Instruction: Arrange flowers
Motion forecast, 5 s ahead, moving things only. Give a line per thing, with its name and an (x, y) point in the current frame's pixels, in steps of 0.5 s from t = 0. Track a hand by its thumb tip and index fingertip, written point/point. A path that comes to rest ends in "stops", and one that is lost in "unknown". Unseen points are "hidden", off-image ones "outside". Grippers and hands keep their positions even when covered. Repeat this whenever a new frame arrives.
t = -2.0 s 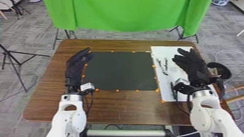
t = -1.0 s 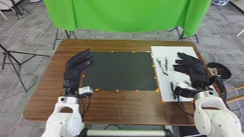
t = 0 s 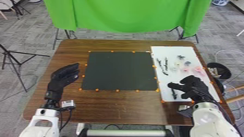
dark green leafy sprig: (173, 91) (173, 91) (173, 91) (173, 91) (173, 91) (174, 91) (173, 92) (172, 94) (167, 83) (147, 76) (128, 78)
left robot hand: (78, 76)/(79, 64) (81, 79)/(82, 67) (82, 80)/(83, 68) (83, 80)/(84, 68) (83, 80)/(85, 68) (84, 79)/(85, 68) (84, 79)/(85, 67) (84, 79)/(85, 67) (84, 79)/(85, 67) (79, 80)/(79, 68) (69, 81)/(69, 71)
right robot hand: (168, 85)/(180, 81) (167, 88)/(180, 80) (167, 93)/(177, 83) (169, 96)/(176, 85) (171, 96)/(177, 87) (170, 94)/(175, 87) (169, 94)/(174, 88) (170, 96)/(175, 90) (166, 87)/(171, 82) (146, 79)/(150, 74) (127, 79)/(131, 74)

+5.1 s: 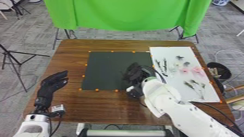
dark green leafy sprig: (124, 78) (113, 78) (106, 79) (103, 79) (101, 78) stops
left robot hand: (67, 81)/(67, 72) (67, 87)/(67, 77) (67, 89)/(68, 80) (69, 89)/(69, 79) (70, 89)/(71, 79) (71, 89)/(72, 79) stops
right robot hand: (124, 79)/(127, 74) (112, 79)/(115, 74) (105, 80)/(108, 76) (103, 81)/(106, 76) (101, 82)/(104, 77) (99, 82)/(102, 77) (102, 79)/(104, 72) (109, 72)/(107, 65) (141, 68)/(141, 63) (179, 74)/(190, 69) (190, 86)/(200, 79)

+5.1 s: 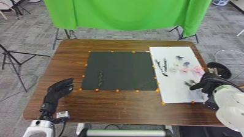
branched sprig with pale buds: (196, 88) (195, 88) (194, 88) (194, 88) (193, 88) (192, 86) (165, 73) (137, 69) (119, 71) (113, 75) (113, 76)
right robot hand: (190, 88)/(201, 82) (192, 87)/(200, 82) (193, 85)/(200, 82) (190, 85)/(200, 82) (186, 87)/(198, 83) (189, 87)/(197, 85) (163, 74)/(170, 73) (136, 70)/(142, 70) (119, 72)/(124, 73) (114, 76)/(119, 77) (113, 77)/(118, 77)

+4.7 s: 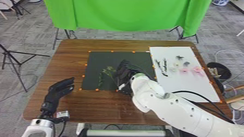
right robot hand: (113, 76)/(118, 77) (113, 77)/(118, 78) (113, 77)/(118, 78) (113, 77)/(118, 79) (113, 76)/(119, 78) (115, 71)/(123, 72) (126, 65)/(135, 60) (138, 65)/(147, 59) (149, 67)/(158, 59) (155, 67)/(162, 62) (158, 69)/(162, 64)

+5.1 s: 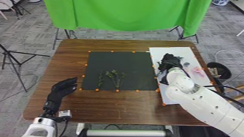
forked dark green sprig: (162, 68) (162, 68) (161, 67) (160, 67) (160, 67) hidden hidden (157, 72) (146, 75) (137, 78) (136, 79)
right robot hand: (159, 69)/(162, 65) (156, 68)/(160, 64) (152, 60)/(158, 57) (147, 59)/(153, 55) (149, 64)/(154, 59) (151, 69)/(156, 63) (152, 72)/(156, 66) (152, 73)/(156, 68) (141, 75)/(145, 70) (133, 77)/(137, 73) (133, 79)/(137, 74)

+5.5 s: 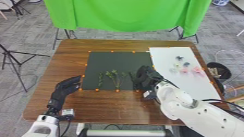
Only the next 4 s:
right robot hand: (133, 81)/(138, 76) (133, 82)/(137, 76) (134, 82)/(138, 76) (140, 81)/(142, 74) (147, 75)/(149, 69) (164, 67)/(168, 60) (167, 74)/(171, 68) (169, 74)/(173, 70) (155, 60)/(160, 57)

